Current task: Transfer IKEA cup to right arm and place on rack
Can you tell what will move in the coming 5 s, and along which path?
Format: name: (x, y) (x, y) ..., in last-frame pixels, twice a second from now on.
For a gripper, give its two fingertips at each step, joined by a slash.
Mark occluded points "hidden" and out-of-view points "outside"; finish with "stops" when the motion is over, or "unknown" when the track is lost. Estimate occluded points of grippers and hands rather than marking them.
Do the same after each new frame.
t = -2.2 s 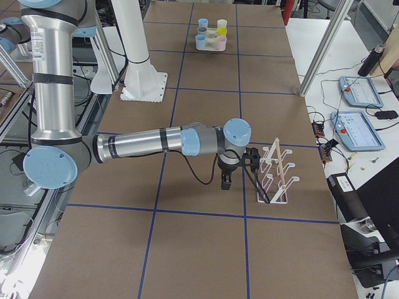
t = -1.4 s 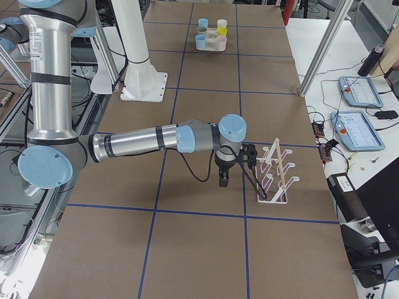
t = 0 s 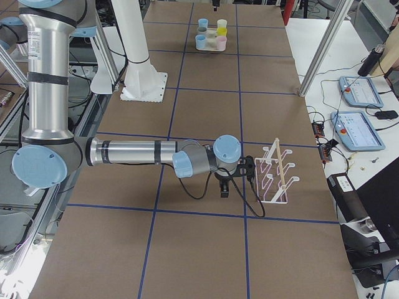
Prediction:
light blue cup: (203, 24) (203, 24) (203, 24) (203, 24) (204, 23) (204, 23) (213, 15) (222, 17) (229, 19) (236, 23) (239, 24)
robot's left gripper: (218, 7)/(215, 12) (209, 16)/(206, 20) (206, 17)/(203, 21) (205, 19)/(202, 23) (203, 23)/(201, 25) (204, 23)/(204, 23) (213, 13)/(213, 13) (229, 8)/(229, 9) (229, 14)/(229, 14) (234, 29)/(234, 28) (237, 28)/(237, 27)
robot's right gripper: (222, 172)/(223, 193) (223, 170)/(223, 191) (222, 170)/(222, 191) (222, 170)/(222, 191) (221, 172)/(220, 193) (221, 169)/(221, 190) (230, 158)/(231, 178) (245, 123)/(245, 141) (241, 82)/(239, 99) (233, 57)/(228, 73) (231, 38)/(224, 54)

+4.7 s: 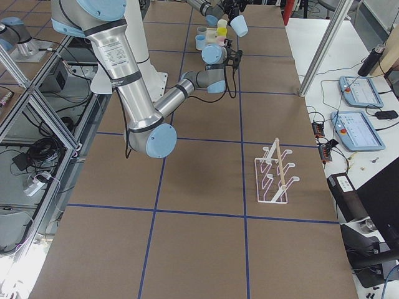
light blue cup: (239, 26) (238, 24) (234, 27) (230, 30) (230, 31) (230, 33) (232, 37) (240, 51) (248, 64) (255, 100) (261, 130)
robot's left gripper: (237, 30)/(237, 29) (235, 29)/(235, 28) (230, 33)/(230, 32) (225, 36)/(226, 36) (224, 39)/(224, 38) (225, 40)/(225, 40) (225, 41)/(226, 39) (224, 44)/(230, 33) (227, 46)/(232, 36) stops
robot's right gripper: (230, 47)/(225, 63) (233, 33)/(224, 47) (237, 30)/(227, 44) (239, 31)/(230, 46) (239, 31)/(230, 45) (238, 30)/(229, 45) (237, 32)/(231, 43) (240, 36)/(233, 46) (255, 62)/(249, 74) (266, 101)/(263, 114) (267, 126)/(266, 140)

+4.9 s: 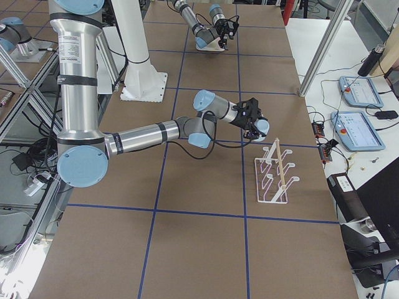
light blue cup: (260, 128) (262, 135) (265, 142) (265, 148) (264, 153) stops
robot's left gripper: (227, 49)/(232, 39) (227, 49)/(232, 39) (227, 49)/(232, 39) (227, 49)/(232, 39) (227, 49)/(232, 39) (229, 47)/(234, 37) (235, 38)/(237, 30) (249, 15)/(248, 13) (246, 4)/(245, 9) (236, 9)/(235, 14) (228, 12)/(227, 16)
robot's right gripper: (266, 122)/(265, 135) (272, 131)/(271, 144) (273, 136)/(272, 149) (272, 140)/(271, 153) (271, 143)/(270, 156) (271, 134)/(270, 151) (263, 109)/(261, 127) (247, 100)/(244, 117) (241, 99)/(238, 116) (239, 97)/(237, 114) (237, 96)/(235, 113)

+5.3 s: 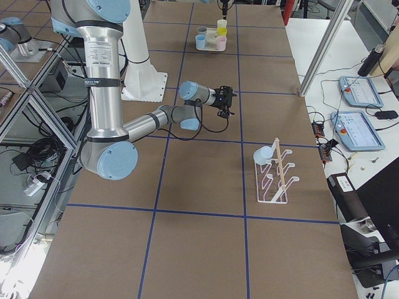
cream white cup: (222, 26) (223, 21) (224, 17) (229, 10) (238, 3) (238, 12) (238, 22) (228, 26) (224, 26) (219, 27) (217, 27)
robot's left gripper: (225, 15)/(224, 20) (222, 22)/(220, 25) (221, 23)/(221, 23) (229, 3)/(229, 3) outside (235, 22)/(235, 22) (236, 27)/(236, 26) (224, 31)/(225, 31) (218, 33)/(219, 32) (215, 33)/(215, 32) (214, 32)/(214, 32)
robot's right gripper: (236, 97)/(234, 113) (233, 97)/(232, 113) (233, 96)/(232, 112) (232, 94)/(230, 110) (228, 82)/(223, 97) (221, 55)/(214, 69) (218, 31)/(210, 44) (221, 25)/(213, 37) (223, 25)/(215, 38) stops

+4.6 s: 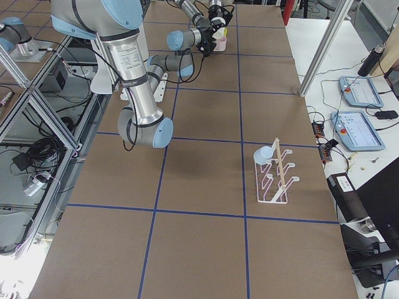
cream white cup: (218, 27) (217, 27) (219, 31) (227, 51) (235, 70) (244, 106) (253, 150) (260, 155) (266, 159) (267, 162) (267, 164)
robot's left gripper: (215, 33)/(215, 32) (214, 32)/(214, 31) (213, 31)/(214, 30) (211, 34)/(217, 24) (213, 38)/(220, 25) (218, 42)/(224, 30) (219, 43)/(225, 31) stops
robot's right gripper: (224, 26)/(216, 38) (224, 26)/(216, 39) (224, 28)/(218, 37) (225, 34)/(219, 43) (239, 63)/(234, 74) (253, 102)/(250, 115) (262, 143)/(262, 157) (277, 154)/(278, 167) (279, 152)/(280, 164) (278, 152)/(278, 164) (277, 156)/(277, 168)

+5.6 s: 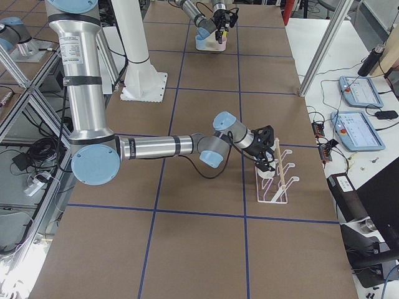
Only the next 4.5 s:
yellow cup: (222, 33) (222, 33) (222, 33) (222, 33) (222, 33) (222, 33) (222, 33) (221, 33) (224, 25) (230, 10)
robot's left gripper: (221, 43)/(227, 31) (228, 40)/(231, 30) (236, 25)/(236, 22) (234, 18)/(232, 22) (224, 22)/(222, 26) (222, 24)/(221, 27) (222, 27)/(220, 31) (220, 32)/(220, 34) (224, 21)/(224, 21) (229, 7)/(229, 8)
robot's right gripper: (273, 154)/(273, 170) (271, 138)/(272, 155) (261, 129)/(261, 147) (256, 129)/(256, 147) (255, 129)/(255, 147) (254, 130)/(255, 148) (254, 130)/(254, 148) (254, 130)/(254, 148) (254, 130)/(254, 148) (251, 120)/(249, 138)

